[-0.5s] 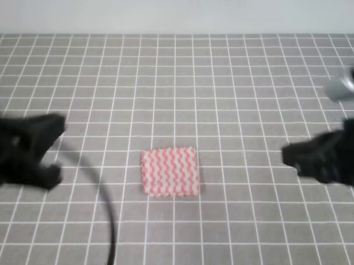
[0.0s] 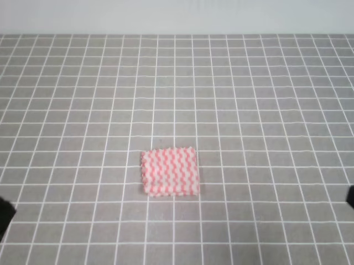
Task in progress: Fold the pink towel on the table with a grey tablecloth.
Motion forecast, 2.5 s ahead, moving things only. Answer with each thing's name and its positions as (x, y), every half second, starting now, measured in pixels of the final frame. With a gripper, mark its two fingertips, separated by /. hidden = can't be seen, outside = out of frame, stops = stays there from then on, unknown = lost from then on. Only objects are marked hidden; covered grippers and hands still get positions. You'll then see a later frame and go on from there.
left gripper: (3, 199)/(15, 210) (9, 214)/(20, 223) (12, 222)/(23, 231) (12, 222)/(23, 231) (11, 222)/(21, 231) (3, 222)/(10, 231)

